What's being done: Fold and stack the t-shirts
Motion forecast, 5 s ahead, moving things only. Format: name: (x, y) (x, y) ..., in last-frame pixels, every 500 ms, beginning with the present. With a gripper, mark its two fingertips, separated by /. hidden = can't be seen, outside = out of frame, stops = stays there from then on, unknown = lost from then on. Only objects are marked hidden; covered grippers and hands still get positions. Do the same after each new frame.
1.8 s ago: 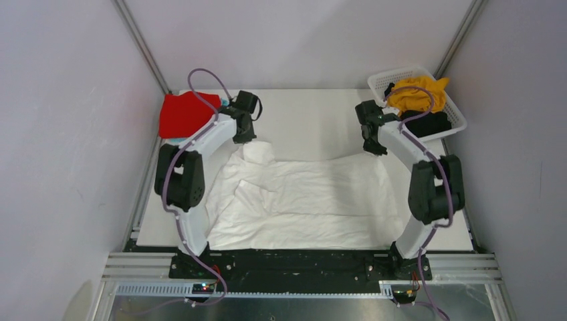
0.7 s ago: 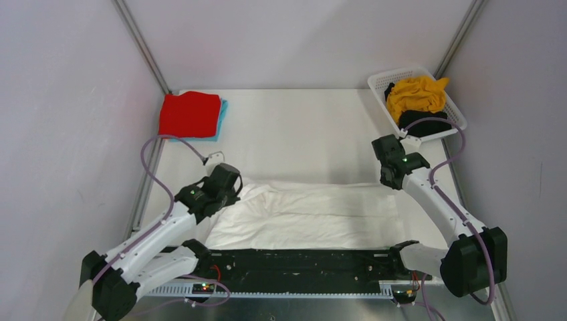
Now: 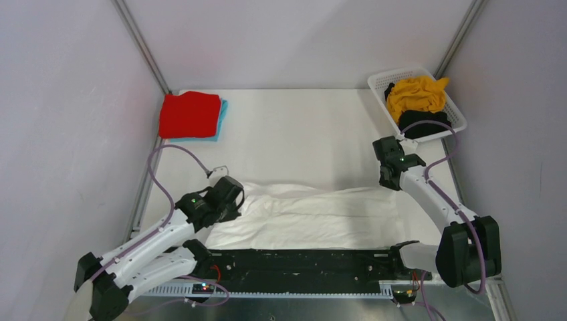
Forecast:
white t-shirt: (303, 218) (303, 218) (303, 218) (300, 211) (296, 190) (293, 176) (295, 171) stops
robot's left gripper: (234, 212)/(234, 212) (229, 235)/(250, 230) (235, 200)/(261, 195) (239, 196)/(261, 186) (287, 122)/(301, 108) (303, 112)/(309, 95) (297, 107)/(303, 89) (298, 93)/(312, 80) (273, 175)/(296, 175) (270, 233)/(286, 236) (287, 240)/(288, 240)
robot's right gripper: (395, 185)/(395, 185) (390, 194)/(413, 206) (366, 182)/(391, 192) (338, 193)/(360, 199) (311, 219)/(330, 216) (276, 227)/(292, 219) (310, 246)/(328, 235) (316, 216)/(336, 207) (328, 220)/(349, 219) (324, 228)/(340, 226) (330, 231)/(337, 231)

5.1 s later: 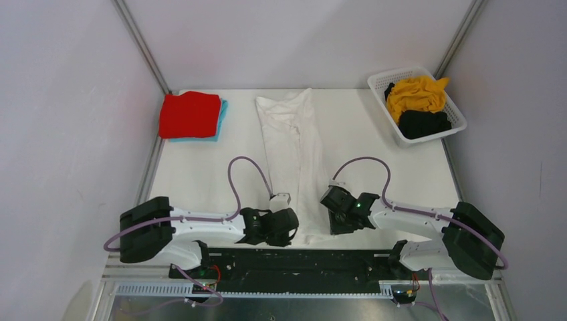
white t-shirt: (296, 167) (298, 176) (296, 168) (295, 156) (294, 148) (293, 146) (293, 146) (293, 146) (293, 146) (293, 146) (295, 151)
robot's left gripper: (288, 241)/(288, 241) (283, 248)/(283, 248) (285, 236)/(285, 236) (279, 185)/(279, 185) (274, 161)/(274, 161) (262, 156)/(281, 149) (254, 163)/(275, 155) (261, 192)/(278, 185) (276, 189)/(280, 186) (272, 194)/(279, 191) (278, 199)/(278, 199)
robot's right gripper: (332, 232)/(337, 231) (336, 242)/(336, 242) (330, 235)/(330, 235) (322, 186)/(322, 186) (318, 155)/(318, 155) (308, 141)/(324, 145) (317, 158)/(337, 162) (320, 180)/(336, 185) (325, 186)/(331, 189) (327, 188)/(328, 189) (327, 195)/(327, 195)

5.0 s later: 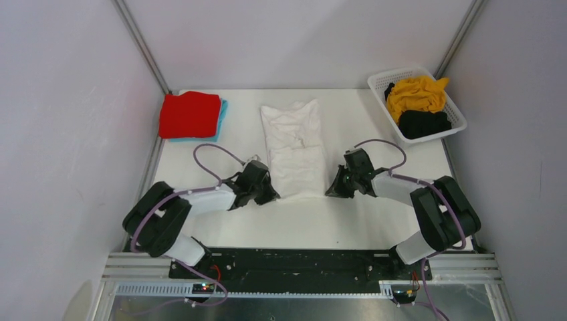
white t-shirt: (295, 150) (290, 172) (286, 178) (284, 168) (284, 166) (284, 164) (284, 160) (284, 158) stops
robot's left gripper: (278, 197)/(278, 197) (273, 230)/(273, 230) (267, 202)/(267, 202) (255, 171)/(255, 171) (256, 153)/(256, 153) (256, 147)/(256, 147) (257, 144)/(258, 144) (247, 138)/(266, 126) (258, 145)/(277, 134) (254, 143)/(272, 131) (262, 154)/(280, 143)
robot's right gripper: (327, 194)/(327, 194) (329, 220)/(329, 220) (324, 193)/(324, 193) (314, 161)/(314, 161) (314, 145)/(314, 145) (308, 136)/(308, 136) (307, 134)/(307, 134) (304, 128)/(321, 137) (287, 126)/(300, 135) (290, 125)/(305, 134) (278, 146)/(291, 153)

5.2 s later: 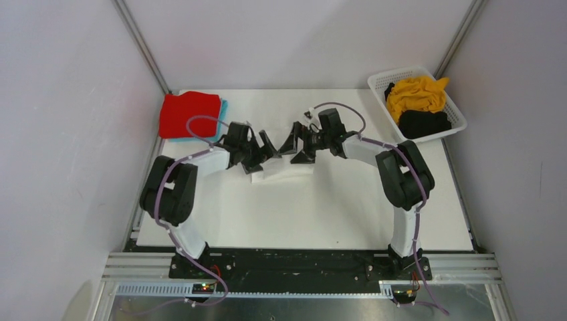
white t-shirt: (282, 155) (284, 156) (285, 157) (285, 157) (284, 153) (262, 139) (213, 113) (213, 109) (209, 101) (204, 99) (196, 103)
robot's left gripper: (264, 168)/(281, 156) (264, 171)/(279, 160) (245, 164)/(264, 154) (246, 162)/(264, 155) (263, 152)/(263, 152) (243, 123)/(243, 123) (206, 93)/(206, 93) (201, 86)/(201, 86) (200, 78)/(200, 78) (197, 75)/(197, 75) (183, 83)/(183, 83)
robot's right gripper: (278, 153)/(291, 161) (296, 161)/(308, 171) (319, 149)/(335, 157) (356, 151)/(376, 161) (361, 152)/(383, 163) (362, 154)/(384, 164) (365, 153)/(388, 164) (374, 151)/(397, 162) stops

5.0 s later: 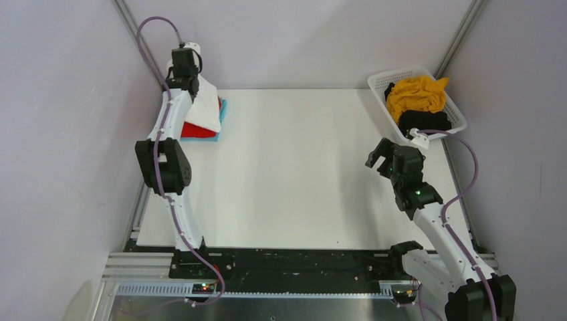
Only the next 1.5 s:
white t-shirt: (196, 103) (191, 109) (188, 111) (187, 112)
robot's left gripper: (182, 84)/(182, 84) (157, 91)/(178, 91) (168, 93)/(192, 88) (234, 147)/(261, 145)
robot's right gripper: (372, 154)/(395, 164) (370, 155)/(394, 165) (373, 157)/(396, 167) (367, 171)/(389, 183)

